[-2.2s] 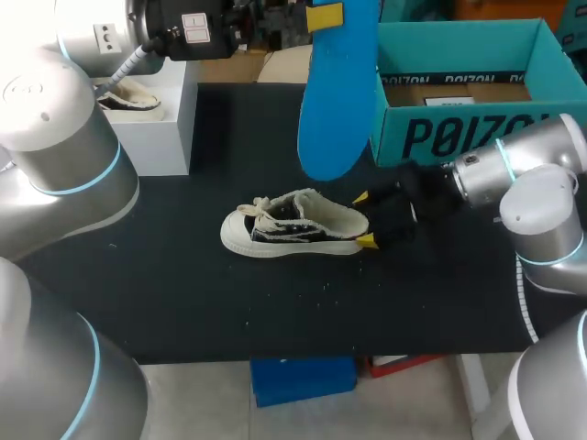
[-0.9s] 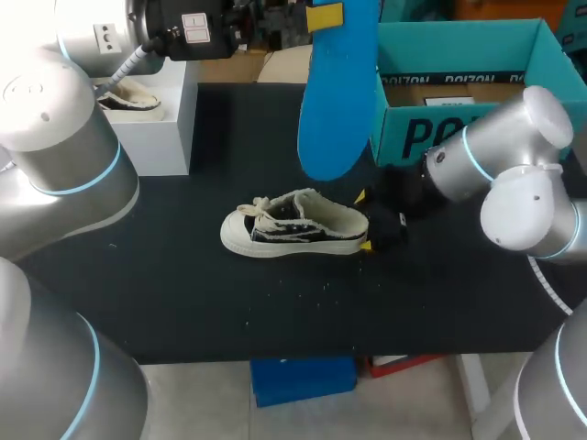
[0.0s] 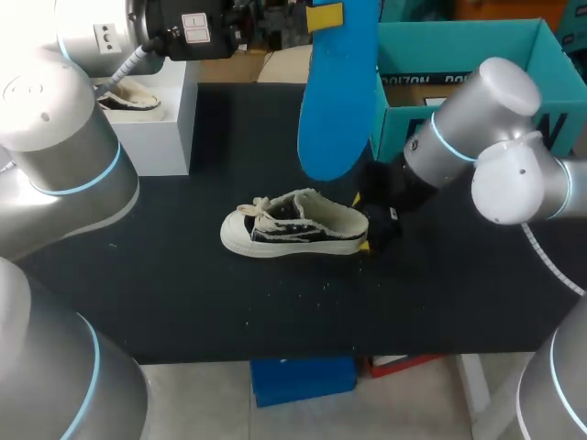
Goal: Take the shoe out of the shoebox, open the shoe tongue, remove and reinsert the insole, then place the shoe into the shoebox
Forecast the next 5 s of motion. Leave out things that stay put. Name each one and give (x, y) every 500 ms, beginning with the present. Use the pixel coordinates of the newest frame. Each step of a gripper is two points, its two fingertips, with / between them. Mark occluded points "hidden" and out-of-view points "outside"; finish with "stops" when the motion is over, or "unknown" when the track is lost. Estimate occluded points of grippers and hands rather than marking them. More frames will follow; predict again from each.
black and white canvas shoe: (295, 226) (295, 226) (295, 226) (295, 226) (295, 226) (295, 226) (299, 219) (307, 202) (315, 185) (318, 179) (317, 180)
robot's right gripper: (361, 249)/(355, 213) (351, 246)/(346, 209) (347, 234)/(340, 198) (332, 229)/(324, 193) (310, 226)/(302, 193) (305, 223)/(300, 200) (302, 212)/(302, 211) (304, 203)/(304, 201) (331, 161)/(332, 160) (334, 166)/(335, 165) (332, 169)/(333, 169)

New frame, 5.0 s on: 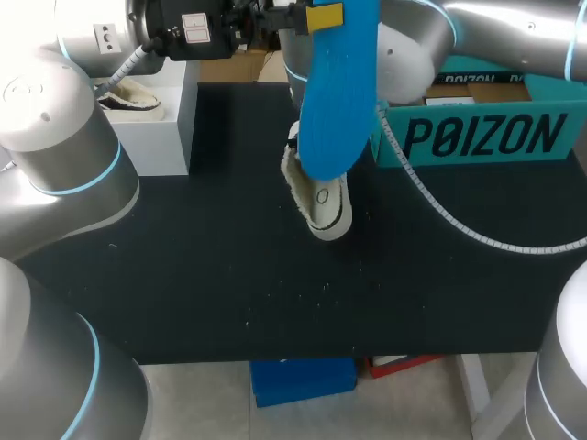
black and white canvas shoe: (317, 180) (318, 187) (319, 194) stops
blue and white insole: (340, 79) (340, 79) (340, 79) (340, 79) (340, 79) (340, 79) (340, 79) (339, 66) (345, 67) (346, 84) (339, 123)
robot's left gripper: (342, 11)/(341, 12) (342, 11)/(342, 12) (342, 11)/(342, 12) (342, 11)/(342, 12) (342, 11)/(341, 12) (342, 11)/(341, 12) (342, 11)/(341, 12) (344, 0)/(344, 2) (363, 22)/(364, 26) (364, 61)/(366, 66) (354, 112)/(356, 116)
robot's right gripper: (332, 169)/(333, 169) (323, 191)/(325, 192) (303, 172)/(335, 176) (319, 155)/(362, 170) (336, 128)/(372, 156) (337, 125)/(364, 158) (342, 121)/(359, 156) stops

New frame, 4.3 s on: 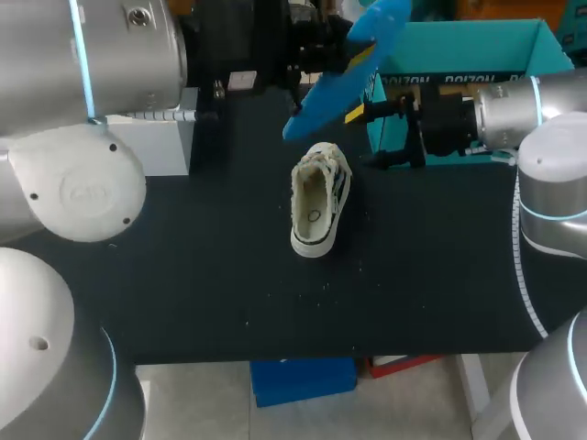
blue and white insole: (349, 68) (342, 108) (335, 147) (331, 167) (329, 173) (316, 186) (301, 200) (304, 200) (305, 186) (300, 165) (301, 164)
robot's left gripper: (369, 39)/(371, 44) (354, 94)/(356, 99) (351, 129)/(353, 133) (345, 151)/(346, 156) (332, 171)/(332, 176) (329, 178)/(329, 182) (303, 212)/(303, 216) (295, 210)/(295, 214) (301, 224)/(301, 227) (298, 193)/(298, 196) (299, 196)/(299, 199)

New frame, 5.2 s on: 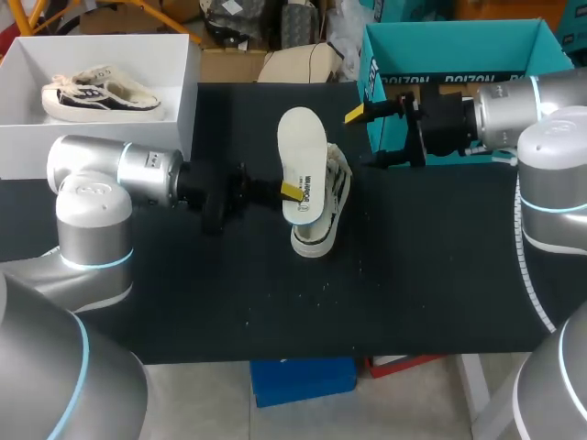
robot's left gripper: (302, 198)/(302, 200) (303, 202)/(303, 204) (303, 202)/(303, 204) (303, 202)/(303, 204) (303, 202)/(303, 204) (291, 196)/(284, 212) (282, 173)/(253, 205) (315, 165)/(272, 190) (329, 170)/(275, 182) (334, 170)/(278, 177) (325, 171)/(271, 177)
robot's right gripper: (345, 122)/(356, 158) (340, 125)/(351, 160) (317, 146)/(326, 172) (301, 162)/(308, 181) (306, 165)/(308, 170) stops

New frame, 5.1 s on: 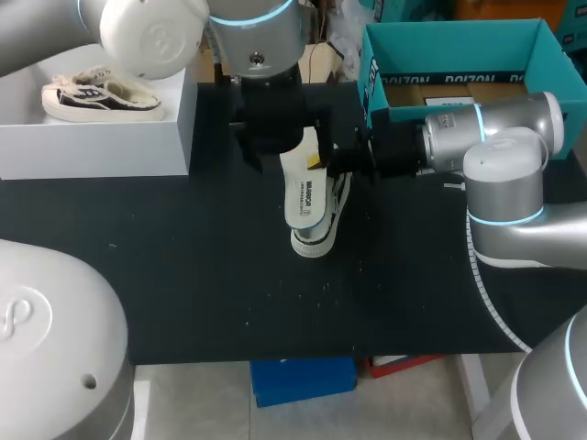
robot's left gripper: (323, 166)/(269, 172) (316, 133)/(265, 137) (314, 107)/(266, 110) (319, 90)/(273, 93) (332, 101)/(286, 106) (340, 151)/(290, 154) (339, 176)/(287, 185) (299, 170)/(255, 190) (282, 166)/(253, 199) (266, 168)/(259, 207) (257, 166)/(268, 201)

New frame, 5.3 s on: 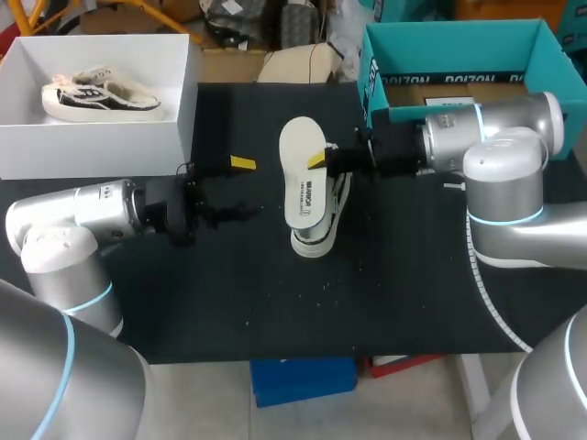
blue and white insole: (304, 172) (304, 172) (304, 172) (304, 172) (303, 171) (294, 184) (275, 210) (267, 219) (271, 230) (281, 251) (287, 247)
robot's left gripper: (255, 168)/(264, 202) (268, 176)/(274, 201) (290, 178)/(293, 193) (305, 178)/(307, 187) (311, 178)/(311, 181) (308, 193)/(309, 195) (281, 220)/(280, 222) (273, 228)/(272, 231) (275, 242)/(273, 244) (286, 260)/(283, 263) (288, 268)/(285, 270)
robot's right gripper: (306, 166)/(307, 168) (306, 166)/(307, 168) (306, 166)/(307, 168) (306, 166)/(307, 168) (307, 165)/(307, 167) (311, 163)/(317, 177) (328, 163)/(347, 185) (335, 166)/(357, 187) (341, 185)/(370, 194) (358, 201)/(391, 205) (367, 204)/(399, 207)

